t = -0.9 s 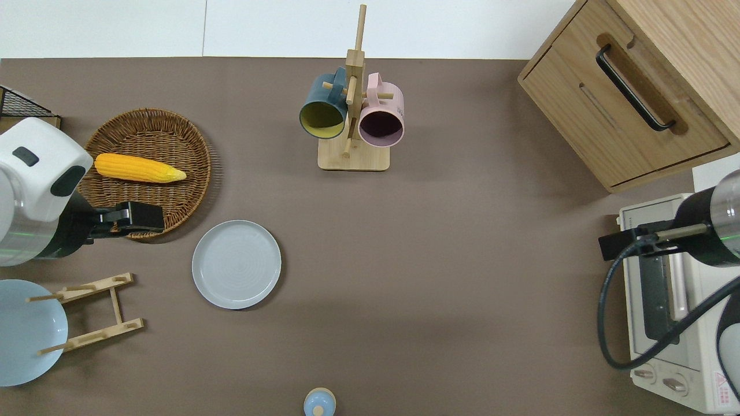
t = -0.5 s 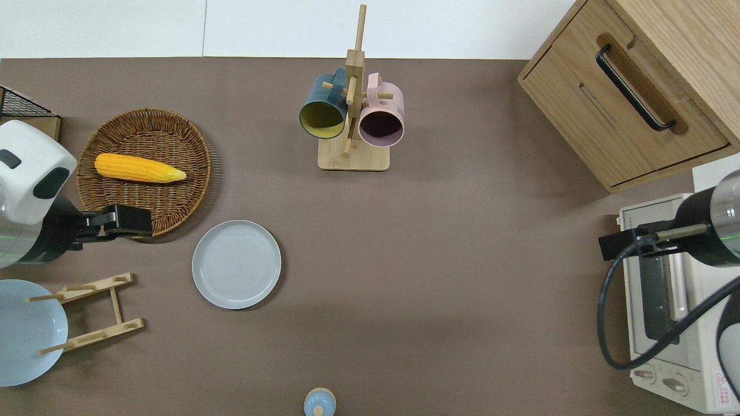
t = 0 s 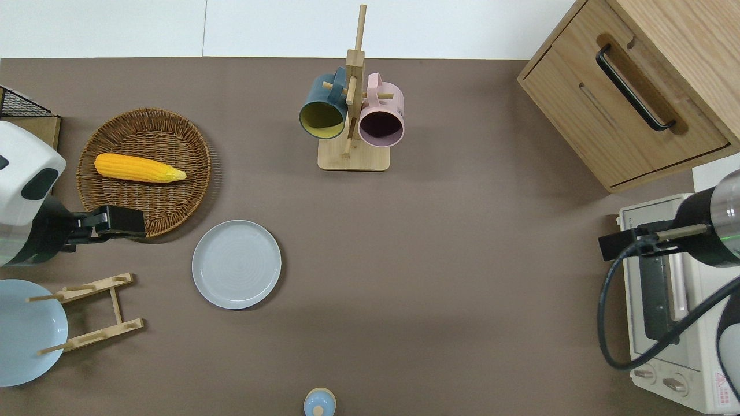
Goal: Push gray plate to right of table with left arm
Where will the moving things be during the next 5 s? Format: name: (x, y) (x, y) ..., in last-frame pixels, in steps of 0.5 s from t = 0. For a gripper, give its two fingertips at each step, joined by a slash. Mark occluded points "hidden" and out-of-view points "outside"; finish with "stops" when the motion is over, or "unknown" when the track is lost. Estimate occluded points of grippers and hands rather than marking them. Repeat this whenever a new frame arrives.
gray plate: (236, 265) (236, 265) (236, 265) (236, 265) (236, 265) (236, 265) (237, 265) (244, 270) (264, 272) (283, 273) (299, 275)
robot's left gripper: (141, 232)/(77, 245) (153, 237)/(95, 250) (174, 244)/(126, 257) (189, 256)/(146, 268) (203, 259)/(169, 269) (207, 269)/(175, 275) (212, 275)/(187, 278) (202, 277)/(200, 277) (203, 277)/(202, 277) (252, 284)/(250, 284) (305, 294)/(304, 295)

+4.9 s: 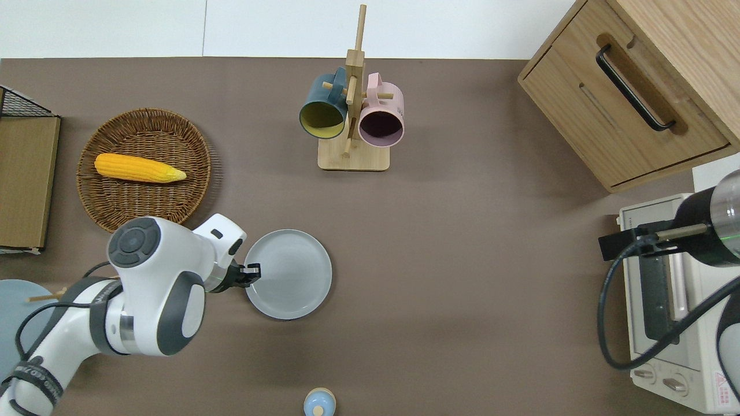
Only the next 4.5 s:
gray plate: (288, 274) (371, 283) (412, 288) (431, 292) (437, 291) stops
robot's left gripper: (298, 294)/(297, 294) (350, 301)/(348, 302) (376, 306)/(375, 307) (395, 310)/(394, 311) (407, 305)/(395, 311) (401, 295)/(362, 307) (301, 265)/(256, 269) (242, 262)/(188, 265) (175, 265)/(113, 274) (167, 263)/(103, 273)

